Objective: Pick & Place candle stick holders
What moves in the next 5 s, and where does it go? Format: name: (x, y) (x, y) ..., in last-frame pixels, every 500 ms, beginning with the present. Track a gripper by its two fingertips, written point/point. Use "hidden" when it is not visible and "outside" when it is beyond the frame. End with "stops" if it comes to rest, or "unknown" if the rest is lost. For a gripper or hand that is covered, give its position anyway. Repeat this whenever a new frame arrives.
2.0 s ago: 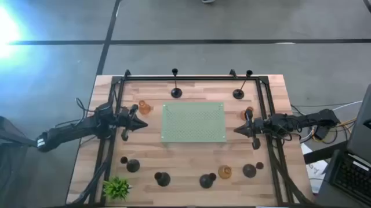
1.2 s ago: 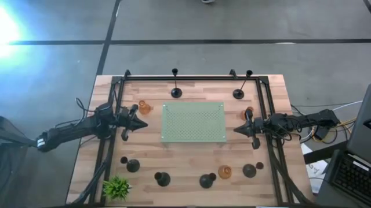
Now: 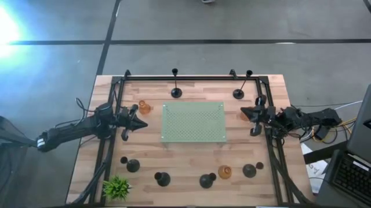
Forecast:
robot's right gripper: (240, 108)/(240, 108) (242, 99)/(244, 97) (244, 96)/(250, 93) (243, 88)/(250, 85) (239, 84)/(245, 81) (238, 84)/(244, 81) (238, 91)/(245, 88) (235, 97)/(239, 93) (232, 109)/(233, 105) (233, 129)/(232, 125) (224, 145)/(224, 143)

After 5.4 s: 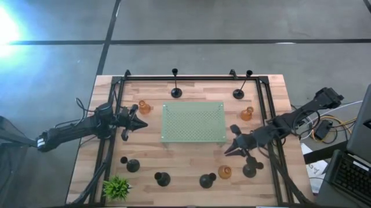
robot's right gripper: (226, 155)/(225, 154) (223, 161)/(223, 159) (226, 165)/(226, 164) (227, 163)/(227, 162) (227, 163)/(227, 162) (220, 158)/(219, 157) (219, 140)/(219, 139) (238, 126)/(239, 125) (235, 124)/(236, 123) (228, 127)/(228, 127) (227, 125)/(227, 125)

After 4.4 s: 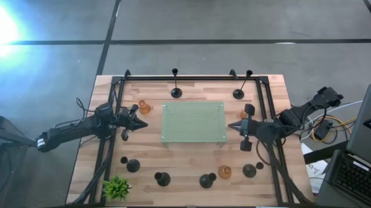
robot's left gripper: (148, 125)/(147, 126) (148, 125)/(147, 126) (148, 123)/(148, 123) (148, 122)/(148, 122) (148, 122)/(148, 122) (148, 122)/(148, 122) (146, 130)/(146, 130) (146, 133)/(143, 138) (147, 133)/(143, 138) (148, 128)/(145, 134) (148, 128)/(145, 134)
robot's right gripper: (228, 126)/(228, 126) (228, 127)/(228, 127) (228, 126)/(228, 126) (255, 138)/(255, 138) (271, 147)/(271, 147) (274, 160)/(274, 160) (273, 159)/(273, 159) (267, 155)/(267, 155) (271, 171)/(271, 171) (263, 176)/(265, 172) (256, 175)/(260, 168)

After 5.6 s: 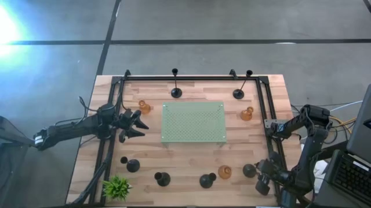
black candlestick holder: (252, 169) (251, 160) (240, 148) (217, 131) (194, 114) (187, 114) stops
robot's right gripper: (252, 170)/(254, 165) (255, 160)/(255, 159) (243, 136)/(243, 136) (211, 120)/(211, 119) (194, 113)/(194, 113) (186, 112)/(186, 112) (186, 108)/(186, 108) (185, 110)/(185, 110) (186, 111)/(186, 109) (191, 111)/(191, 105) (208, 107)/(209, 101)

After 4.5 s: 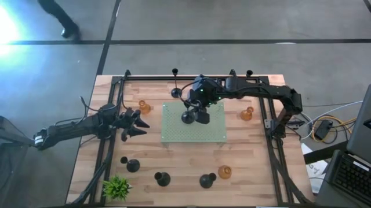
black candlestick holder: (162, 179) (162, 179) (162, 179) (162, 179) (162, 179) (162, 179) (162, 179) (162, 179) (166, 166) (178, 148) (191, 140)
robot's left gripper: (149, 127)/(147, 133) (147, 134)/(143, 139) (149, 138)/(144, 145) (156, 154)/(150, 161) (161, 163)/(154, 170) (164, 172)/(156, 178) (166, 181)/(158, 186) (165, 181)/(164, 182) (166, 170)/(165, 171) (177, 150)/(176, 151) (194, 140)/(194, 141)
robot's right gripper: (191, 111)/(191, 105) (208, 107)/(209, 101) (221, 105)/(222, 100) (224, 104)/(225, 99) (223, 104)/(224, 99) (223, 105)/(224, 100) (223, 105)/(224, 101) (223, 105)/(224, 102) (221, 110)/(222, 107) (215, 124)/(214, 121) (206, 134)/(205, 129)

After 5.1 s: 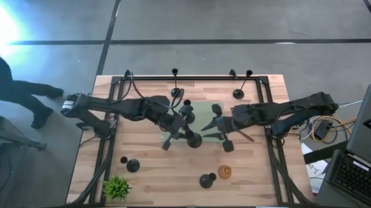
black candlestick holder: (193, 139) (193, 139) (194, 138) (196, 132) (198, 127) (201, 126) (204, 124) (202, 127) (199, 131) stops
robot's left gripper: (196, 138)/(195, 140) (197, 138)/(196, 139) (197, 137)/(196, 138) (196, 136)/(194, 139) (187, 123)/(183, 132) (180, 122)/(177, 131) (170, 117)/(168, 127) (169, 116)/(167, 124) (177, 118)/(175, 126) (192, 122)/(189, 131) (197, 122)/(194, 131)
robot's right gripper: (203, 137)/(202, 132) (195, 140)/(193, 135) (192, 139)/(191, 136) (192, 134)/(192, 134) (195, 124)/(195, 124) (198, 123)/(198, 123) (198, 121)/(198, 121) (203, 123)/(203, 123) (197, 127)/(197, 127) (195, 129)/(195, 129) (193, 130)/(193, 130)

